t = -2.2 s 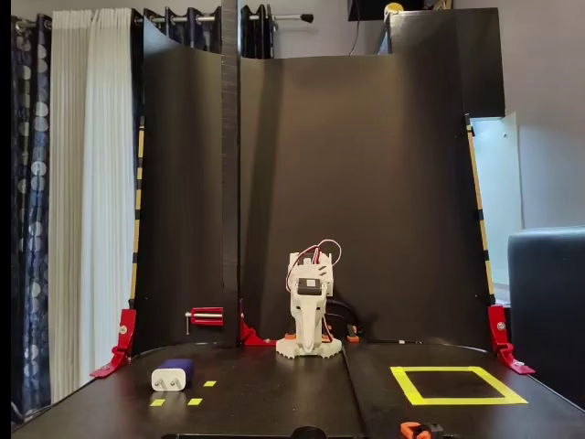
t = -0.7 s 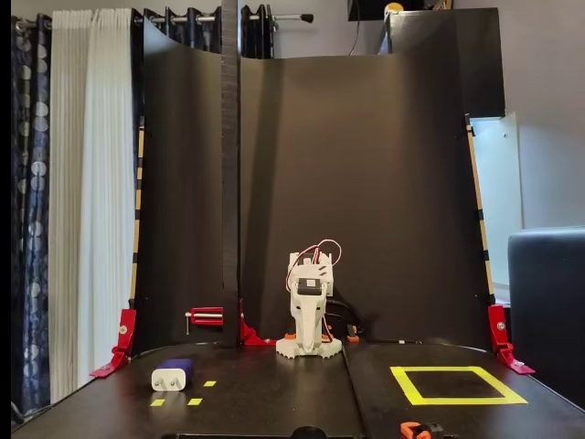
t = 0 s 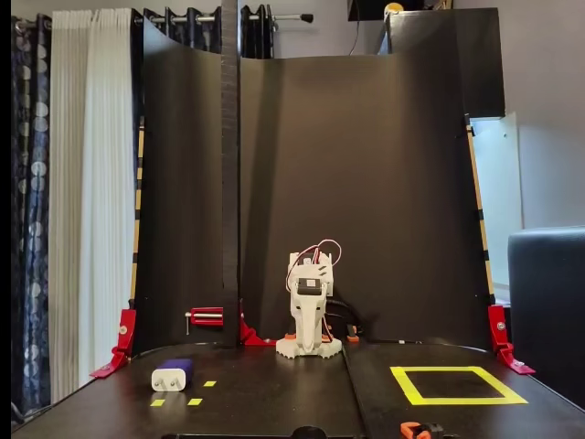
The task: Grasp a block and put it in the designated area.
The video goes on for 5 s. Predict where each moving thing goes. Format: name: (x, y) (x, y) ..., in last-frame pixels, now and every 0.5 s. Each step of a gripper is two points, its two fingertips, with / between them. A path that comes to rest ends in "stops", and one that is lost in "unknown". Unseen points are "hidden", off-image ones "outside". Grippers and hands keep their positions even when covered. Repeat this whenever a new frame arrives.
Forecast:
gripper: (311, 355)/(311, 355) (310, 355)/(310, 355) (307, 356)/(307, 356) (291, 314)/(291, 314) (267, 298)/(267, 298) (232, 308)/(232, 308) (185, 326)/(185, 326) (164, 348)/(164, 348) (155, 352)/(195, 358) (154, 367)/(202, 373) (158, 378)/(206, 381)

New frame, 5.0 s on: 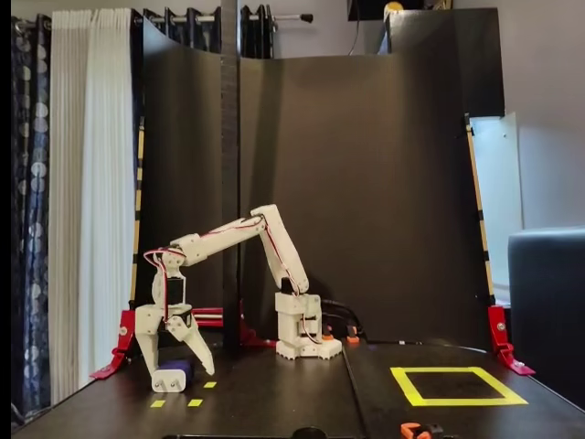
blue and white charger plug: (172, 375) (171, 374) (174, 373) (181, 345) (207, 348) (277, 349) (360, 349) (411, 347) (432, 354) (445, 363) (442, 370)
gripper: (158, 378)/(206, 381) (159, 382)/(189, 384) (162, 380)/(192, 381) (168, 353)/(198, 355) (192, 359)/(223, 361) (262, 362)/(297, 364) (351, 360)/(387, 361) (399, 355)/(433, 356) (417, 361)/(449, 363) (424, 369)/(455, 372) (420, 378)/(451, 381)

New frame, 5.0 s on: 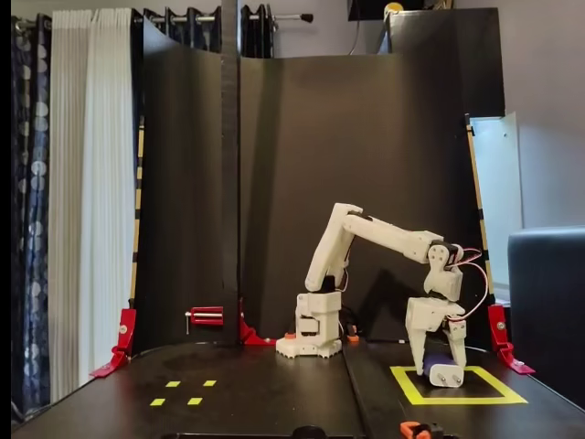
gripper: (420, 378)/(451, 381) (415, 374)/(461, 381) (412, 367)/(458, 374) (413, 348)/(461, 354) (409, 343)/(415, 343) (385, 327)/(385, 327) (319, 295)/(319, 295) (289, 268)/(289, 268) (297, 253)/(297, 253) (305, 284)/(305, 284) (308, 317)/(308, 317)

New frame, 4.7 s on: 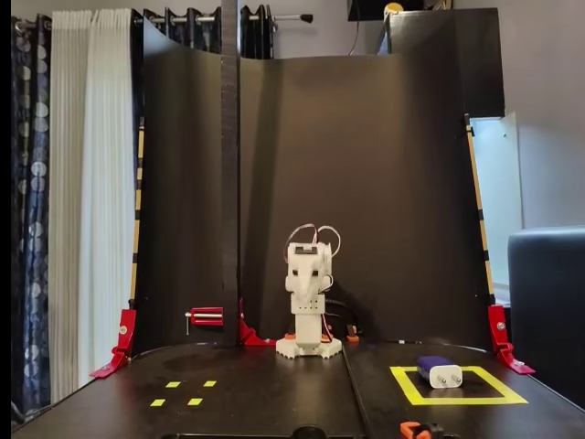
gripper: (308, 302)/(308, 302) (310, 327)/(310, 327) (309, 348)/(309, 348) (310, 355)/(310, 355) stops

